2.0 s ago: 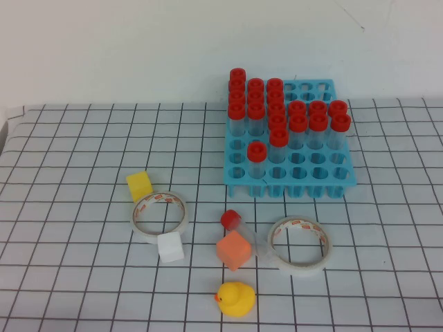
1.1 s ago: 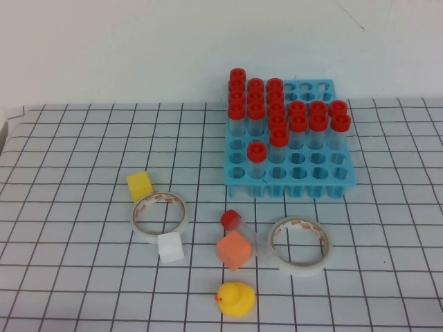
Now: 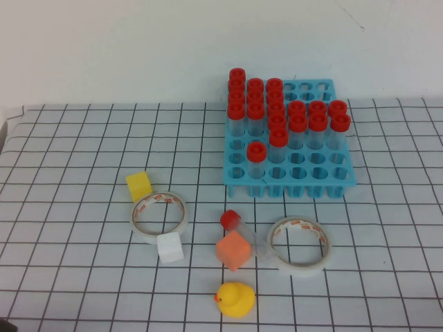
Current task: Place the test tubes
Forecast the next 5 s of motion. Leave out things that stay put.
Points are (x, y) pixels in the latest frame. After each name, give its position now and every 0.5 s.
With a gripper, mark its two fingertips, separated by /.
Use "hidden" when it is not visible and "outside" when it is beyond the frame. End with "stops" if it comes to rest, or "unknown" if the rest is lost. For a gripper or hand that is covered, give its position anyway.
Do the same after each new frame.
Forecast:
orange foam cube: (233, 250) (233, 250) (233, 250) (233, 250) (233, 250) (233, 252) (232, 252) (232, 252) (230, 252) (229, 253) (224, 255)
left gripper: (11, 323)/(16, 329) (47, 286)/(52, 296) (89, 196)/(93, 203) (208, 241)/(220, 249) (258, 234)/(278, 230) (235, 246)/(267, 250) (234, 224)/(267, 228) (247, 229)/(279, 231) (243, 242)/(274, 245) (241, 243)/(272, 247) (235, 247)/(267, 248)

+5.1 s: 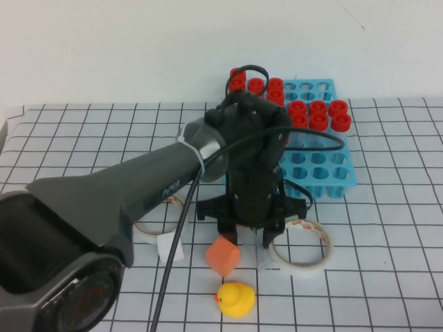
clear test tube with red cap: (253, 242) (259, 231) (264, 220) (274, 208) (299, 193) (316, 184) (319, 183) (334, 165) (369, 144) (391, 151) (391, 152)
left gripper: (234, 248)/(266, 248) (242, 236)/(269, 240) (251, 225)/(272, 231) (263, 212)/(281, 220) (290, 189)/(315, 202) (305, 177)/(337, 192) (304, 179)/(339, 195) (296, 182)/(338, 200) (226, 204)/(261, 220) (123, 246)/(133, 253) (86, 277)/(95, 283)
right gripper: outside outside outside outside outside (353, 185)/(366, 144) (322, 174)/(332, 146) (314, 150)/(327, 130) (343, 128)/(362, 107) (363, 133)/(383, 111) (364, 135)/(383, 113)

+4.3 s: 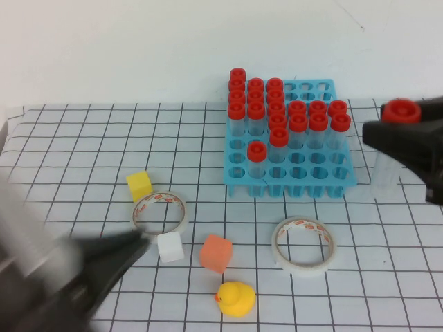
clear test tube with red cap: (391, 150) (391, 151) (392, 153) (392, 154) (389, 151) (356, 137) (348, 133) (346, 137) (344, 139) (345, 141) (345, 149)
left gripper: (138, 233)/(149, 241) (101, 265)/(110, 271) (64, 296)/(72, 301) (28, 328)/(33, 331) stops
right gripper: (363, 132)/(383, 111) (364, 134)/(383, 113) (364, 136)/(383, 114) (364, 138)/(383, 116) (369, 132)/(395, 122) (340, 113)/(365, 110) (336, 107)/(360, 106) (333, 112)/(357, 110) (331, 115)/(354, 113) (334, 116)/(357, 115) (334, 126)/(361, 124)

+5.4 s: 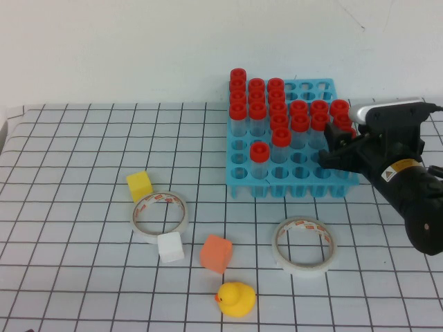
right gripper: (328, 129)/(368, 127) (413, 122)/(442, 121) outside outside outside outside outside outside outside outside outside

